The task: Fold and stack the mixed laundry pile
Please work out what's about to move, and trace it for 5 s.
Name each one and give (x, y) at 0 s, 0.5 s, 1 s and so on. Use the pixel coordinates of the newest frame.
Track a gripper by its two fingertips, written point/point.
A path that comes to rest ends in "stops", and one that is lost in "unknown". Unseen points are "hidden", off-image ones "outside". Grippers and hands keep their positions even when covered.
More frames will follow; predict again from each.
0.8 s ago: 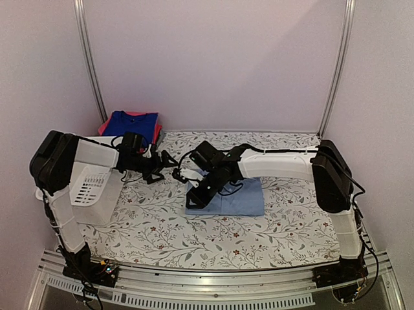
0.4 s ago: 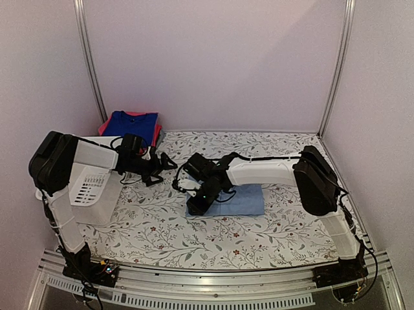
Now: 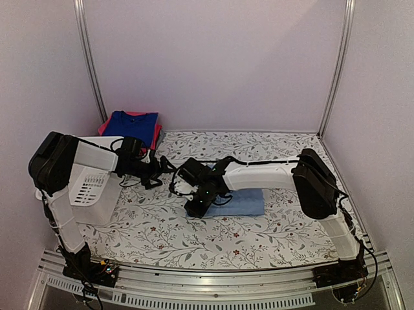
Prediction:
light blue folded collared shirt: (225, 191) (225, 191) (225, 191) (227, 188) (228, 187) (225, 179) (211, 161) (191, 140) (171, 119) (155, 112) (142, 115)
robot's left gripper: (162, 183)/(176, 170) (162, 183)/(176, 170) (163, 183)/(177, 170) (173, 185)/(184, 170) (197, 189)/(206, 176) (205, 178)/(206, 178) (193, 147)/(194, 147) (162, 129)/(163, 129) (158, 106)/(158, 106) (152, 97)/(152, 97) (133, 101)/(133, 101)
robot's right gripper: (190, 217)/(195, 209) (187, 221)/(192, 212) (191, 212)/(191, 212) (190, 190)/(191, 189) (189, 192)/(189, 191) (189, 195)/(197, 185) (220, 168)/(240, 156) (226, 170)/(247, 160) (223, 171)/(244, 161) stops

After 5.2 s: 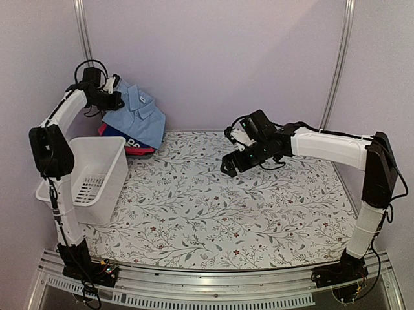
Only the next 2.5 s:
light blue folded collared shirt: (136, 116) (131, 121) (128, 121) stops
robot's left gripper: (123, 105)/(123, 105) (114, 121)/(115, 121) (103, 123)/(111, 120) (88, 111)/(106, 108) (89, 78)/(110, 74) (147, 112)/(170, 113)
robot's right gripper: (222, 171)/(242, 161) (219, 169)/(240, 160) (217, 168)/(238, 160) (217, 168)/(239, 159) (242, 147)/(263, 142) (278, 129)/(297, 133)

